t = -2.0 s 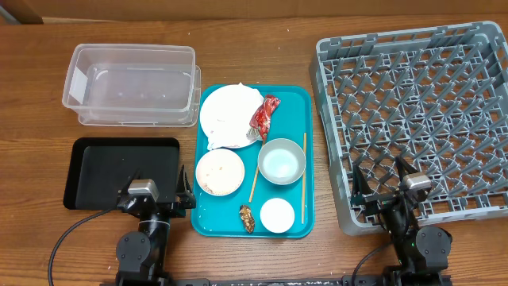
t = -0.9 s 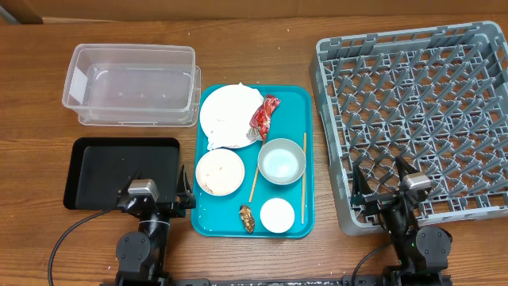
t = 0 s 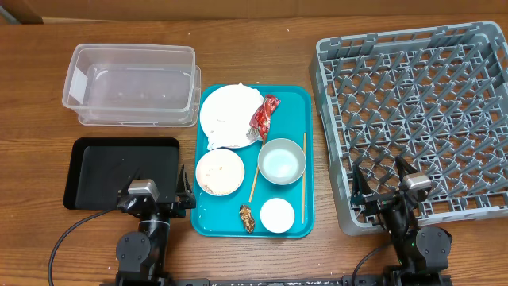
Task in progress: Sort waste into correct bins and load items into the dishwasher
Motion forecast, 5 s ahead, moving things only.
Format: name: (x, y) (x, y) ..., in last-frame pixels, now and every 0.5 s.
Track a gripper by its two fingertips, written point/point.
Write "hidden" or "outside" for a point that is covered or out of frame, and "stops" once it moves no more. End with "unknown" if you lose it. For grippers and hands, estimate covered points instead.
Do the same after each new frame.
red snack wrapper: (264, 117) (264, 117) (264, 117) (264, 117) (264, 117) (260, 110) (255, 101) (240, 94) (184, 93) (160, 92) (160, 91)
robot's left gripper: (142, 169)/(183, 167) (142, 169)/(183, 167) (145, 173)/(186, 171) (150, 150)/(193, 147) (165, 125)/(206, 120) (230, 107)/(263, 111) (256, 125)/(256, 125) (233, 95)/(233, 95) (160, 75)/(179, 71) (206, 95)/(231, 98) (223, 121)/(240, 125)
robot's right gripper: (355, 166)/(396, 157) (357, 165)/(396, 158) (368, 163)/(409, 160) (367, 157)/(409, 162) (371, 154)/(415, 160) stops

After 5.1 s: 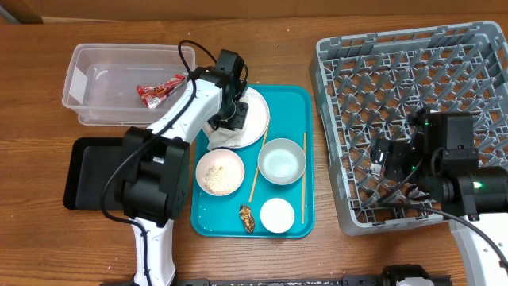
red snack wrapper: (160, 91) (160, 91) (161, 91) (160, 90) (159, 88) (158, 87) hidden (159, 85) (156, 76) stops
crumpled white napkin: (225, 133) (225, 114) (163, 86) (165, 91) (168, 97) (169, 100) stops
crumpled white napkin: (239, 102) (239, 102) (239, 102) (239, 102) (239, 102) (233, 94) (219, 76) (165, 73) (144, 100) hidden (143, 98)
robot's left gripper: (230, 124)/(232, 124) (219, 92)/(220, 92) (143, 60)/(161, 59) (193, 67)/(216, 67) (221, 102)/(244, 105) (230, 118)/(230, 118) (223, 99)/(223, 99) (143, 73)/(156, 72) (139, 110)/(166, 105) (160, 140)/(186, 137) (216, 155)/(244, 160)

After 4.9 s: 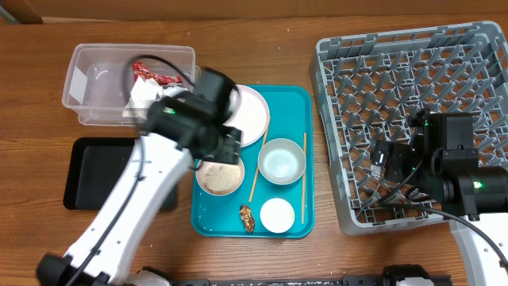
small pink bowl: (220, 172) (219, 173) (217, 176) (203, 168) (162, 162) (152, 164) (146, 160) (136, 159) (132, 154) (131, 151) (135, 153)
rice grains: (217, 178) (217, 179) (216, 181) (202, 174) (160, 168) (147, 176) (142, 185) (140, 189) (137, 186) stops
robot's left gripper: (205, 149)/(236, 152) (226, 175)/(248, 180) (239, 186)/(239, 187) (227, 171)/(227, 171) (178, 154)/(178, 154) (161, 156)/(161, 156) (152, 151)/(152, 151) (137, 151)/(137, 151) (133, 145)/(133, 145) stops

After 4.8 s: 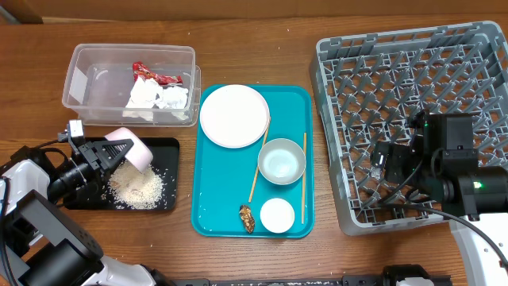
small pink bowl: (130, 149) (143, 158) (191, 156) (223, 168) (230, 169) stops
white cup: (277, 215) (277, 215) (277, 215) (277, 215) (277, 215) (277, 215) (277, 215) (279, 215) (282, 214) (281, 212) (282, 203)
robot's left gripper: (132, 142)/(132, 142) (148, 151)/(148, 151) (209, 158)/(209, 158) (244, 175)/(244, 176) (230, 172)/(253, 177) (177, 150)/(205, 146) (163, 156)/(194, 149) (162, 155)/(194, 148) stops
robot's right gripper: (372, 157)/(416, 164) (372, 157)/(416, 164) (372, 157)/(416, 164) (372, 158)/(416, 164) (358, 160)/(399, 165) (322, 180)/(355, 178) (290, 204)/(312, 200) (290, 209)/(306, 207) (290, 214)/(300, 212) (295, 213)/(295, 213) (296, 203)/(296, 203)

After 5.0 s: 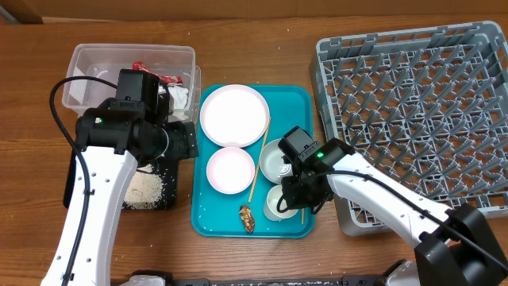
white cup: (282, 203) (280, 203) (279, 203) (279, 203) (281, 194) (286, 149) (292, 104) (300, 106) (309, 109) (315, 110) (315, 109)
robot's left gripper: (161, 153)/(196, 146) (161, 153)/(197, 145) (168, 151)/(204, 144) (227, 169)/(260, 176) (264, 196)/(266, 197) (258, 171)/(258, 172) (277, 104)/(277, 104) (288, 106)/(288, 106) (301, 111)/(301, 111) stops
robot's right gripper: (296, 203)/(296, 203) (292, 206)/(302, 204) (298, 182)/(310, 181) (353, 156)/(380, 163) (358, 157)/(386, 165) (369, 154)/(402, 164) (330, 127)/(351, 125) (324, 130)/(332, 112) (326, 131)/(329, 112) (319, 132)/(321, 115) (319, 129)/(321, 111)

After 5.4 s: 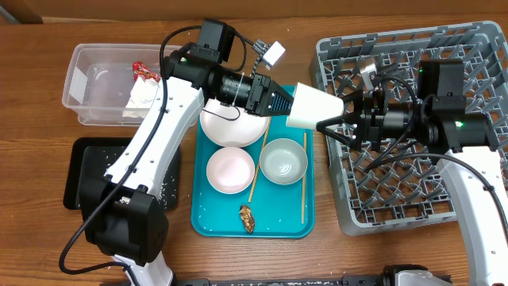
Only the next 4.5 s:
white cup: (314, 108) (314, 106) (315, 102) (315, 102) (312, 106) (324, 110) (385, 119) (478, 136) (476, 153) (475, 163)
robot's left gripper: (303, 109)/(303, 109) (302, 108)/(302, 108) (302, 107)/(302, 107) (302, 106)/(302, 106) (299, 112)/(303, 112) (279, 111)/(285, 110) (200, 117)/(210, 115) (164, 113)/(176, 111) (162, 113)/(178, 110) (160, 114)/(179, 110)
robot's right gripper: (318, 127)/(320, 111) (318, 125)/(320, 109) (318, 122)/(320, 101) (317, 118)/(320, 97) (317, 119)/(320, 100) (319, 119)/(328, 105) (377, 107)/(401, 110) (486, 133)/outside (481, 150)/(503, 172) (467, 139)/(492, 169)

